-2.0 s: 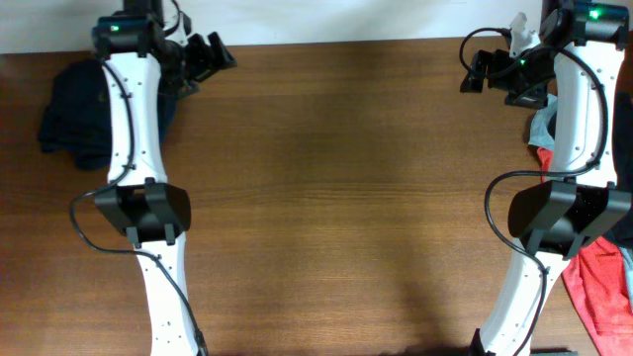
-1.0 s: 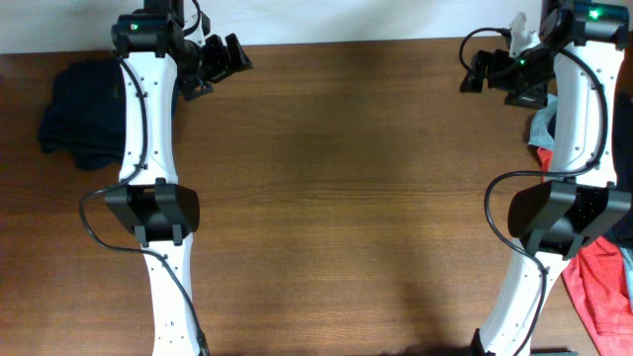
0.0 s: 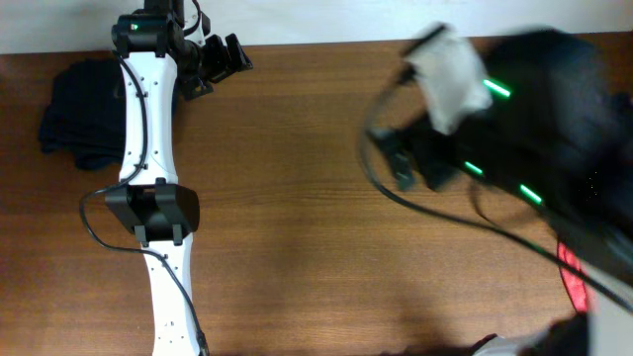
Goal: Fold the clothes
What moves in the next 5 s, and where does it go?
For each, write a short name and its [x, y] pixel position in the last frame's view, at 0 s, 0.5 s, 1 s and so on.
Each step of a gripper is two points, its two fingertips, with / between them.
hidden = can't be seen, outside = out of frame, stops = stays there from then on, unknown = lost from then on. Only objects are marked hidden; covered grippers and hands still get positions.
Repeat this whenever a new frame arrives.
robot's left gripper: [214, 87]/[251, 65] [213, 87]/[250, 65] [213, 87]/[250, 65] [213, 87]/[250, 65] [213, 87]/[250, 65] [213, 87]/[250, 65] [213, 87]/[250, 65] [217, 91]/[255, 69] [175, 80]/[228, 56] [175, 115]/[226, 98] [174, 153]/[221, 141]
robot's right gripper: [374, 134]/[438, 91] [428, 177]/[498, 138] [441, 202]/[496, 192] [433, 211]/[481, 206] [427, 219]/[473, 215] stops

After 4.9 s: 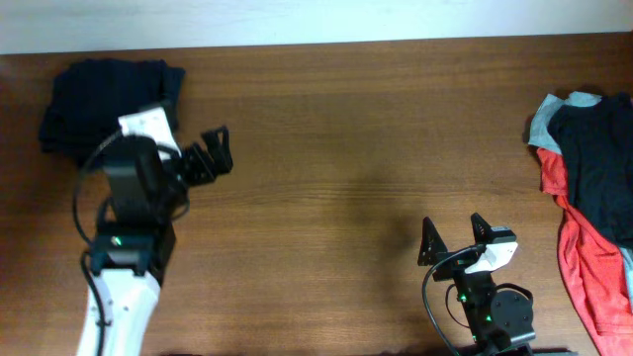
robot's left gripper: [175, 145]/[223, 133] [175, 195]/[220, 186] [174, 223]/[218, 212] [159, 241]/[203, 224] [149, 237]/[199, 222] [144, 235]/[197, 221] stops

